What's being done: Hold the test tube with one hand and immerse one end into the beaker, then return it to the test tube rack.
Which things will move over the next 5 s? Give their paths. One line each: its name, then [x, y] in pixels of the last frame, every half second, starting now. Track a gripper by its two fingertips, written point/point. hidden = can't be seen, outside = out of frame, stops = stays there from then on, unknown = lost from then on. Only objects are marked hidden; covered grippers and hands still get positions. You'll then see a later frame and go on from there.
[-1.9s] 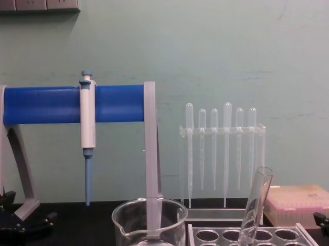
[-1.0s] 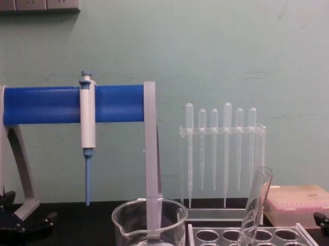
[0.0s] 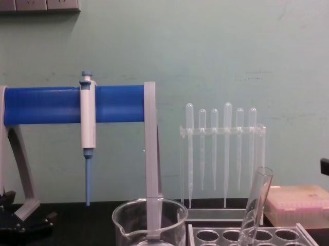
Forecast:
glass test tube: [251, 220] [251, 220] [251, 220] [251, 220] [251, 220] [251, 220] [251, 216] [250, 212] [247, 178] [243, 150] [240, 143]
robot's right gripper: [324, 166]/outside [313, 224]/outside [261, 224]/[290, 196] [236, 207]/[268, 184] [227, 205]/[259, 183] [231, 201]/[254, 186] [241, 195]/[249, 190] [241, 192]/[248, 187] [235, 145]/[241, 141] [232, 107]/[238, 104] [227, 104]/[233, 102]

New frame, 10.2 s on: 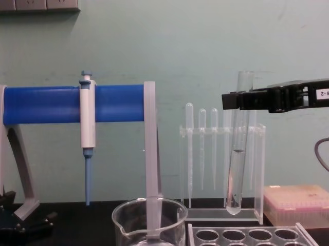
glass test tube: [240, 143] [240, 143] [240, 143] [232, 133] [219, 116] [180, 103] [159, 150] [154, 186] [153, 206] [154, 213] [155, 213]
robot's right gripper: [228, 103]/[234, 101] [228, 103]/[234, 101] [228, 103]/[234, 101] [228, 103]/[234, 101] [222, 88]/[228, 86] [171, 59]/[178, 58] [146, 102]/[153, 100] [137, 155]/[143, 151] [136, 181]/[143, 176] [140, 188]/[147, 183] [140, 188]/[146, 182]

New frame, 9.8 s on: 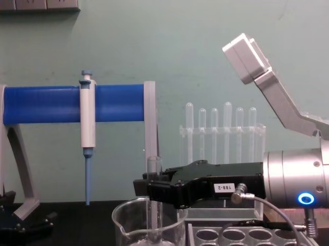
glass test tube: [154, 213] [154, 213] [154, 213] [154, 213] [154, 213] [154, 213] [154, 213] [154, 213] [154, 213] [154, 212] [148, 176]
robot's right gripper: [140, 188]/[146, 182] [140, 188]/[146, 182] [140, 188]/[146, 182] [140, 188]/[146, 182] [140, 188]/[146, 182] [140, 188]/[146, 182] [140, 188]/[146, 182] [140, 188]/[146, 182] [140, 188]/[146, 182] [140, 188]/[146, 182] [135, 143]/[142, 139]

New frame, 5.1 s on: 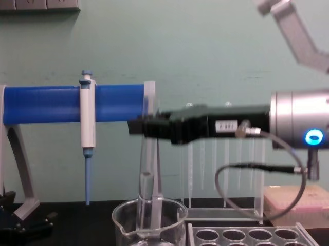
glass test tube: [147, 167] [187, 111] [231, 150] [250, 174] [246, 188] [242, 203] [241, 212] [243, 215] [252, 218] stops
robot's right gripper: [134, 127]/[141, 123] [177, 69]/[183, 65] [228, 112]/[234, 107] [239, 134]/[244, 128] [232, 149]/[238, 143] [228, 173]/[234, 167] [225, 189]/[231, 183] [224, 190]/[232, 183] [220, 138]/[243, 124] [277, 116]/[319, 104] [315, 158]/outside

